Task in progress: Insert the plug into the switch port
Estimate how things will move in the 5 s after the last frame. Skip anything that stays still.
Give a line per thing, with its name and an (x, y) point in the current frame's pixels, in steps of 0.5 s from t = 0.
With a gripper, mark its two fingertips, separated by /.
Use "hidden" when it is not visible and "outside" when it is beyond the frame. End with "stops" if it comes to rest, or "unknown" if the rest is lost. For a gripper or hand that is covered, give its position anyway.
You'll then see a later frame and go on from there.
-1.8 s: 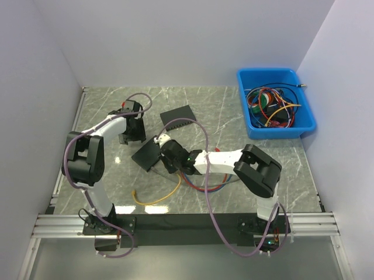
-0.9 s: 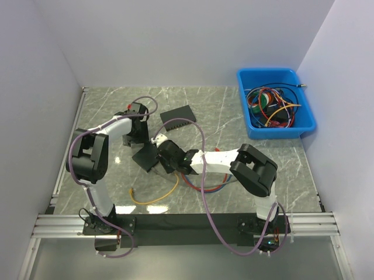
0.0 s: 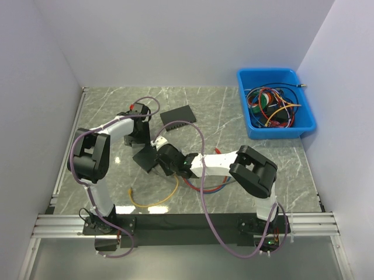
black network switch: (153, 155) (155, 155) (157, 156) (157, 156) (157, 155) (158, 155) (158, 154) (157, 150) (156, 146) (154, 145) (153, 143)
yellow ethernet cable: (160, 190) (160, 192) (160, 194) (160, 193) (158, 191) (156, 192) (155, 194) (155, 184) (153, 173) (156, 175) (157, 177)
robot's left gripper: (132, 146)/(145, 145) (135, 145)/(148, 145) (139, 145)/(152, 145) (139, 144)/(152, 144) (139, 144)/(152, 144) (140, 143)/(153, 143) (142, 143)/(155, 143) (144, 145)/(157, 143) (147, 146)/(160, 144) (142, 147)/(155, 146) (141, 154)/(154, 152)
robot's right gripper: (165, 167)/(165, 166) (166, 168)/(167, 167) (166, 170)/(167, 170) (166, 167)/(167, 167) (165, 168)/(166, 167) (165, 167)/(166, 167) (165, 167)/(166, 166) (165, 165)/(166, 165) (166, 150)/(167, 149) (160, 152)/(166, 150) (159, 155)/(169, 151)

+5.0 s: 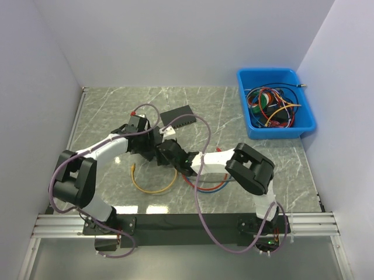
black network switch: (153, 143) (153, 143) (153, 143) (152, 143) (140, 149) (127, 157) (122, 164) (124, 167) stops
yellow ethernet cable: (157, 177) (157, 177) (157, 177) (155, 177) (128, 180) (100, 179) (86, 172) (85, 172) (83, 171) stops
red ethernet cable: (205, 173) (204, 173) (204, 173) (204, 173) (205, 173) (194, 176) (174, 181) (174, 183) (174, 183) (173, 182) (177, 179)
blue ethernet cable: (207, 177) (207, 177) (207, 177) (207, 177) (207, 177) (191, 185) (163, 201) (161, 204) (161, 204) (163, 203) (167, 200)
gray ethernet cable: (201, 181) (201, 181) (201, 181) (200, 181) (177, 192) (141, 200) (108, 202) stops
robot's left gripper: (141, 152)/(154, 150) (137, 156)/(151, 153) (134, 159)/(147, 155) (134, 161)/(146, 156) (123, 160)/(135, 154) (110, 153)/(122, 146) (111, 150)/(122, 144) (112, 153)/(123, 146) stops
robot's right gripper: (158, 155)/(167, 151) (169, 131)/(180, 130) (167, 137)/(176, 135) (163, 139)/(171, 138) (147, 156)/(156, 153) (130, 174)/(139, 171) (111, 191)/(119, 187) (136, 179)/(147, 174) (148, 183)/(160, 177) (143, 187)/(151, 183) (147, 185)/(147, 185)

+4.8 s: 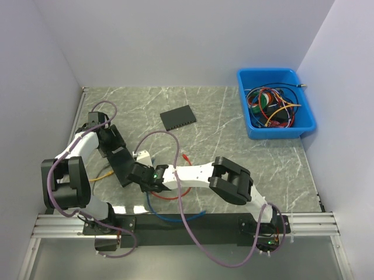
black network switch: (178, 118) (178, 118) (178, 118) (178, 118) (178, 118) (178, 118) (176, 119) (180, 132) (180, 145) (178, 148) (178, 148)
red ethernet cable: (171, 181) (190, 177) (210, 173) (226, 170) stops
robot's left gripper: (114, 154)/(125, 147) (113, 154)/(125, 147) (114, 150)/(126, 143) (125, 134)/(137, 128) (144, 121)/(154, 115) (149, 123)/(158, 118) (154, 123)/(164, 118) (165, 138)/(176, 133) (164, 156)/(176, 152) (161, 127)/(174, 123) (148, 132)/(160, 129)
robot's right gripper: (146, 185)/(146, 185) (157, 180)/(157, 180) (200, 165)/(200, 165) (196, 158)/(211, 155) (189, 113)/(203, 116) (186, 109)/(196, 115) (183, 113)/(191, 117) (184, 122)/(192, 125) (184, 140)/(194, 141) (197, 128)/(211, 128) (203, 151)/(215, 150)

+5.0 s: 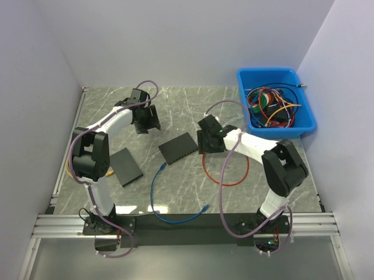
red ethernet cable: (226, 170) (225, 166) (219, 161) (208, 156) (198, 152) (195, 151) (191, 149) (192, 145) (192, 147) stops
robot's left gripper: (148, 132)/(160, 128) (147, 131)/(158, 127) (148, 125)/(160, 121) (157, 115)/(166, 113) (166, 116)/(172, 116) (177, 122)/(179, 123) (179, 124)/(181, 125) stops
robot's right gripper: (202, 152)/(213, 151) (201, 159)/(201, 159) (198, 143)/(198, 143) (183, 147)/(183, 147) (187, 149)/(187, 149) (182, 148)/(182, 148) (179, 142)/(179, 142) (181, 135)/(181, 135) (180, 139)/(180, 139) (180, 141)/(180, 141) (176, 144)/(184, 139)

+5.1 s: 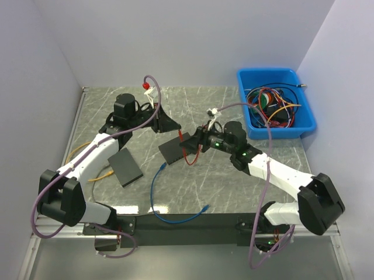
red ethernet cable: (192, 148) (192, 148) (192, 148) (192, 148) (193, 149) (193, 149) (210, 151) (221, 161) (218, 171) (211, 173) (210, 172)
robot's left gripper: (180, 126)/(181, 126) (181, 127)/(181, 127) (182, 128)/(182, 128) (182, 128)/(183, 129) (182, 128)/(182, 129) (178, 127)/(183, 129) (160, 120)/(169, 119) (149, 128)/(157, 126) (150, 135)/(156, 134) (153, 139)/(158, 138) (158, 138)/(162, 137)
robot's right gripper: (180, 143)/(188, 139) (182, 142)/(185, 139) (181, 140)/(183, 139) (182, 137)/(183, 136) (181, 137)/(182, 137) (181, 137)/(182, 137) (201, 140)/(201, 140) (207, 146)/(208, 146) (190, 167)/(191, 167) (181, 167)/(182, 167) (181, 168)/(182, 168)

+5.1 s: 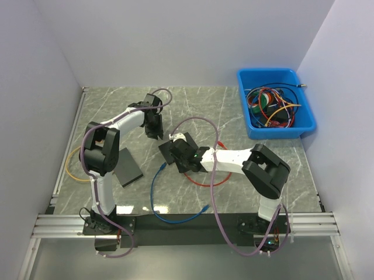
red ethernet cable: (209, 171) (209, 170) (207, 169) (206, 169) (207, 168) (207, 168) (208, 168) (207, 166) (208, 165) (208, 163) (207, 162)
robot's right gripper: (181, 167)/(181, 167) (180, 165)/(181, 165) (178, 163)/(179, 163) (179, 164)/(179, 164) (180, 162)/(181, 161) (180, 161)/(181, 161) (180, 161)/(181, 161) (178, 158)/(179, 158) (179, 159)/(179, 159) (179, 158)/(179, 157) (179, 155)/(179, 155)

